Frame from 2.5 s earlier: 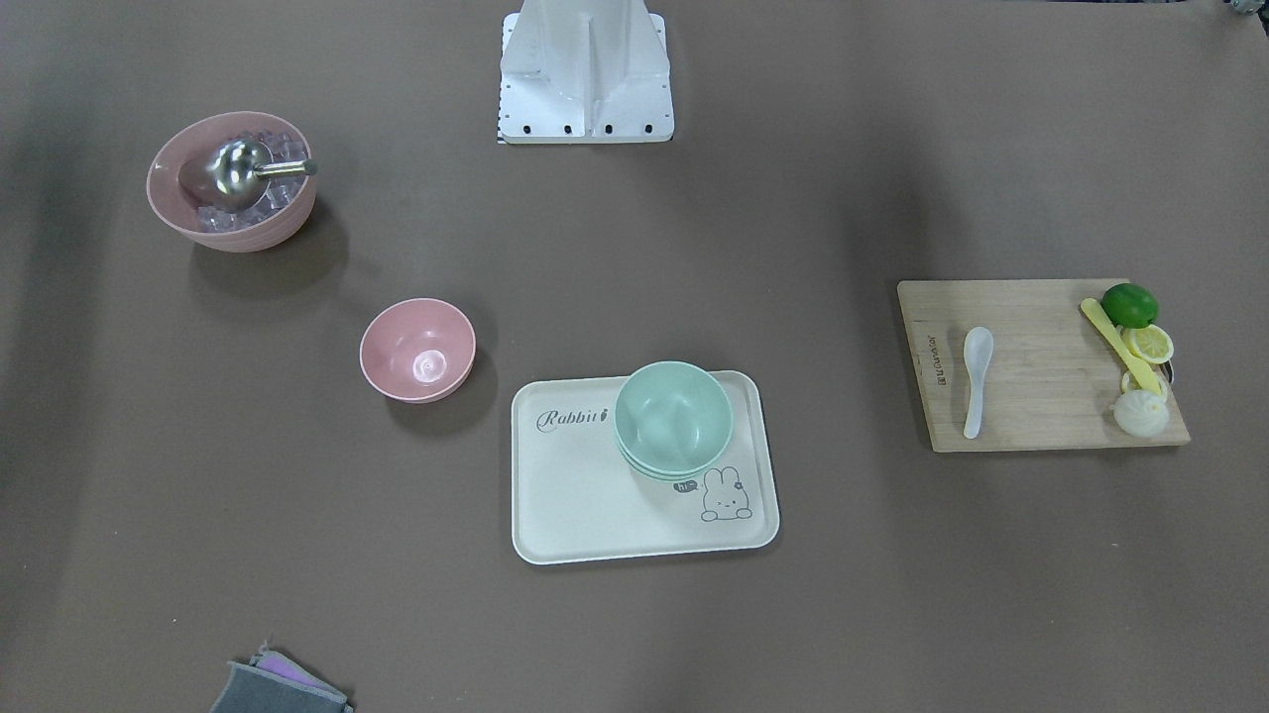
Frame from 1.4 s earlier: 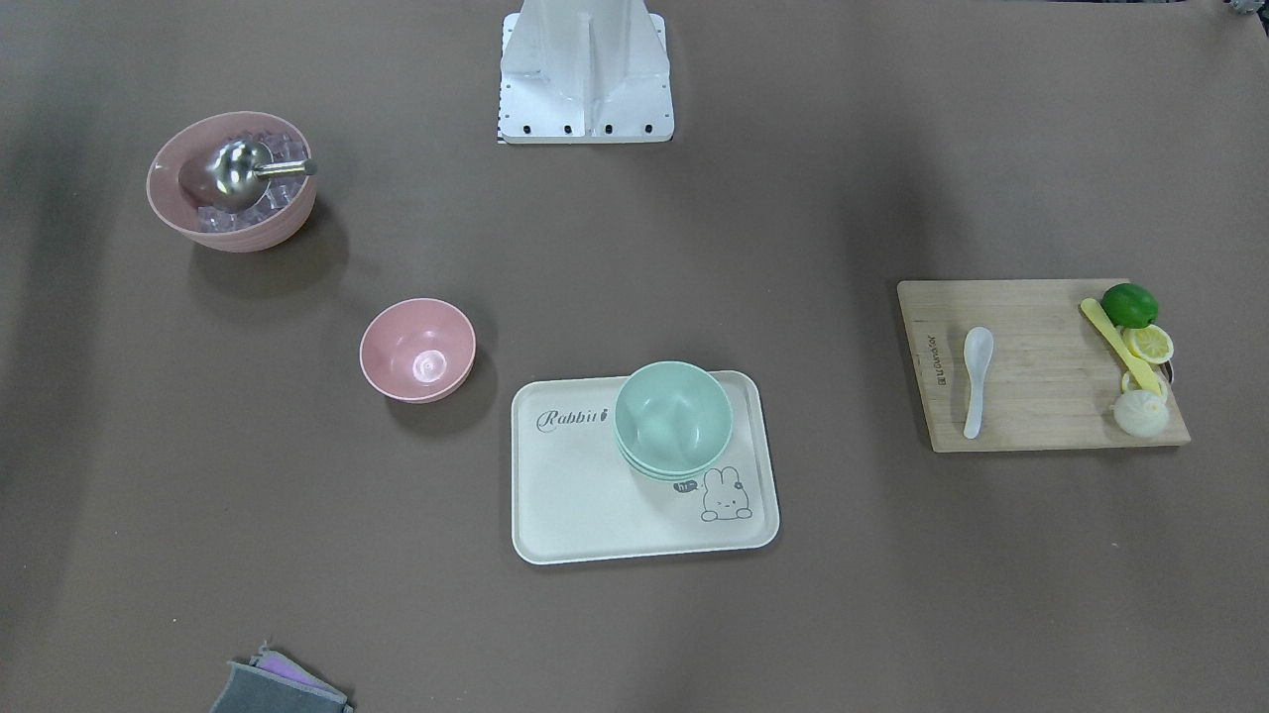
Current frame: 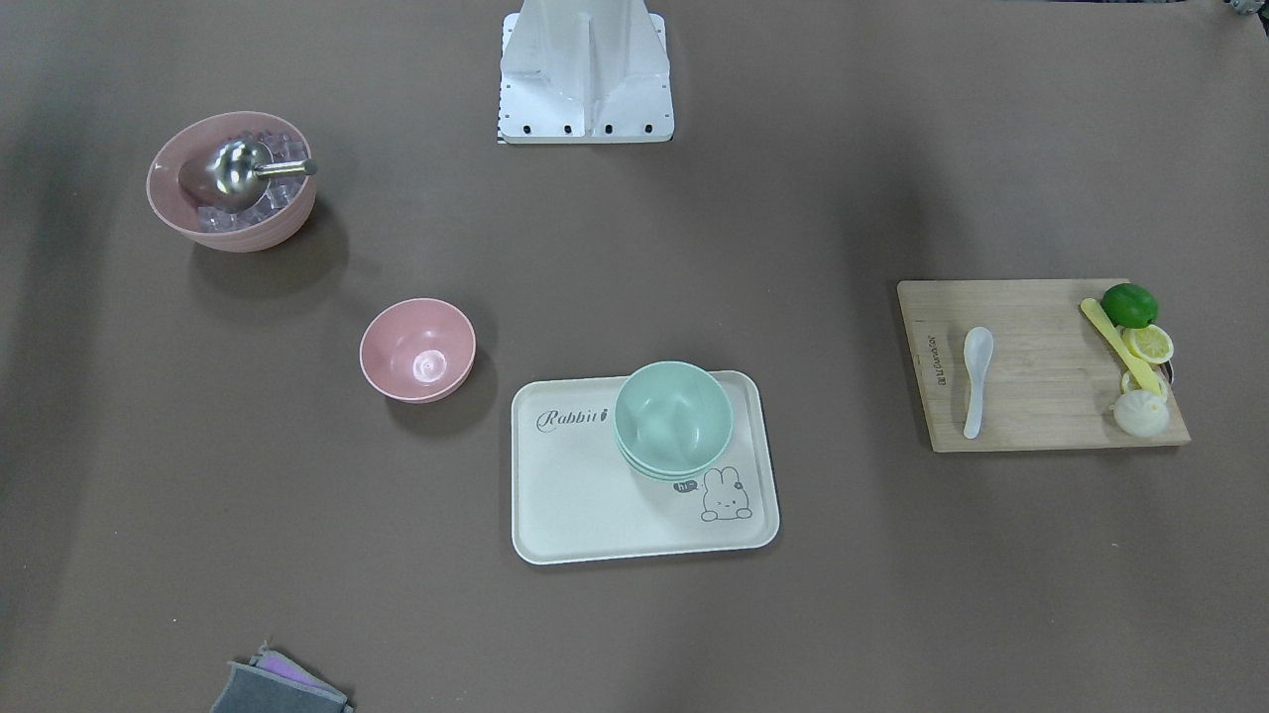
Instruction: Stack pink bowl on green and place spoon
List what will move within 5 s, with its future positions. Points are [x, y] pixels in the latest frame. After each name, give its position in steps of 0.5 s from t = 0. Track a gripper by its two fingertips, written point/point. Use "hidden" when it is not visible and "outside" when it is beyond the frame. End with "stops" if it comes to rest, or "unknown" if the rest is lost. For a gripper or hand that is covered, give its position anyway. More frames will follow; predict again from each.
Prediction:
robot's left gripper: outside outside outside outside outside/[1213, 330] [1175, 390]/[1094, 361] [1160, 406]/[1079, 377] stops
robot's right gripper: outside outside outside outside outside [2, 304]/outside [212, 330]/[136, 366] [372, 338]/[302, 366] [411, 355]/[352, 379] [384, 368]/[378, 371] [379, 372]/[377, 373]

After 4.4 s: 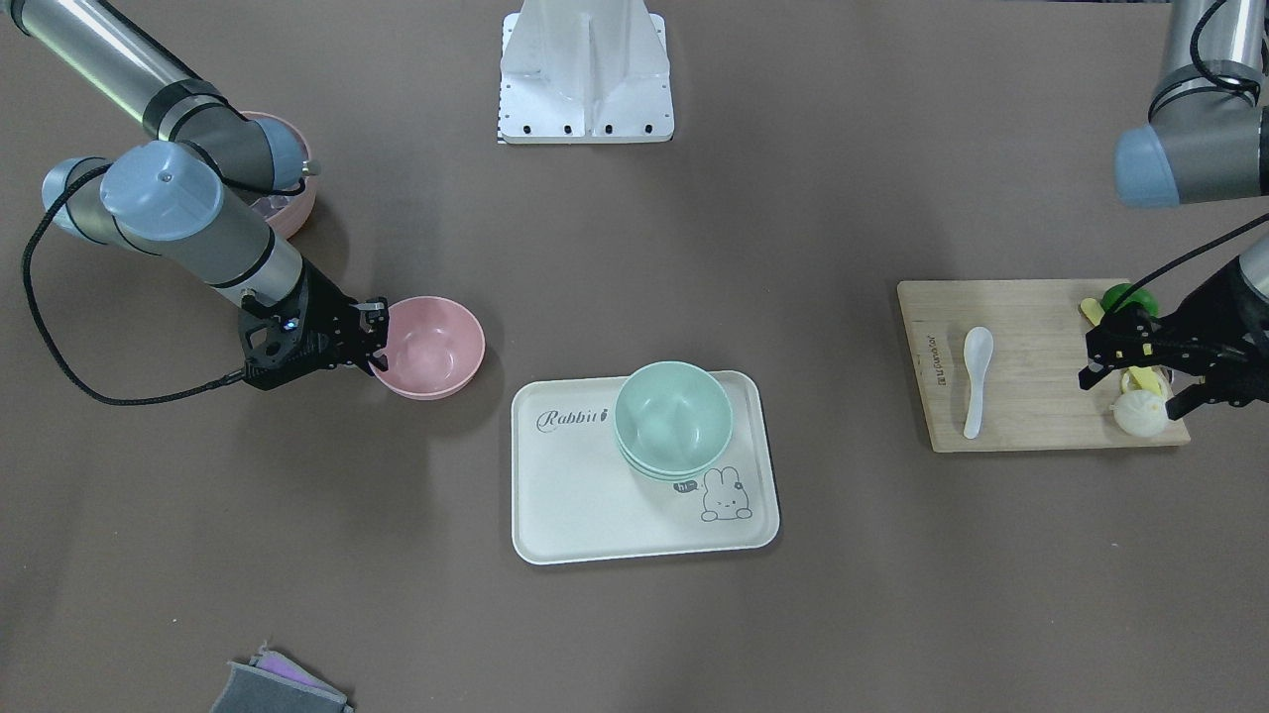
small pink bowl: [426, 349] [426, 352] [428, 359] [428, 371] [432, 382] [432, 384] [432, 386] [434, 385] [457, 386] [540, 395] [623, 403]
white spoon: [978, 376] [978, 376] [978, 376] [978, 376] [978, 376] [978, 376] [978, 376] [970, 376] [958, 372] [933, 371] [908, 371]
robot's left gripper: [1161, 413]/[1080, 384] [1160, 413]/[1080, 384] [1110, 411]/[1034, 382] [1058, 405]/[988, 377] [1038, 406]/[972, 380] [1006, 400]/[950, 379] [990, 399]/[946, 383] [970, 396]/[959, 392] [959, 385]/[946, 381] [940, 391]/[928, 389] [905, 392]/[893, 391]
robot's right gripper: [389, 367]/[378, 372] [378, 372]/[375, 373] [387, 379]/[384, 380] [384, 394]/[381, 395] [388, 399]/[385, 400] [388, 402]/[385, 402] [387, 402]/[384, 403] [387, 402]/[384, 402] [403, 399]/[400, 399] [481, 415]/[478, 415] [594, 420]/[590, 420]

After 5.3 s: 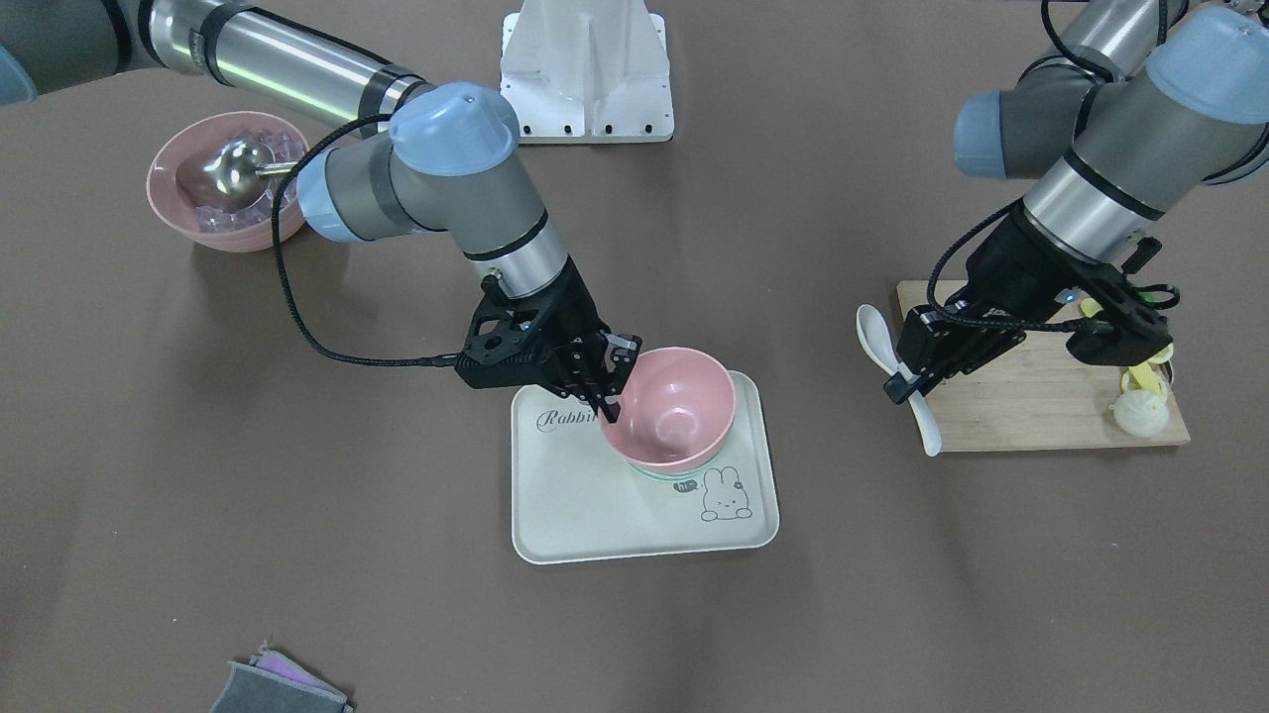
white spoon: [894, 370] [891, 370] [888, 370] [842, 377] [753, 390] [691, 406] [696, 428] stops
robot's left gripper: [901, 395]/[890, 395] [897, 396]/[886, 396] [896, 395]/[885, 395] [849, 408]/[838, 408] [723, 432]/[712, 432] [692, 419]/[681, 419] [736, 427]/[686, 430] [869, 423]/[794, 417] [1115, 399]/[1032, 387] outside/[1189, 368] outside
robot's right gripper: [626, 413]/[623, 413] [634, 399]/[631, 399] [646, 395]/[610, 396] [639, 405]/[563, 406] [556, 422]/[478, 425] [497, 436]/[418, 439] [441, 442]/[361, 449] [217, 412]/[125, 431] outside outside outside

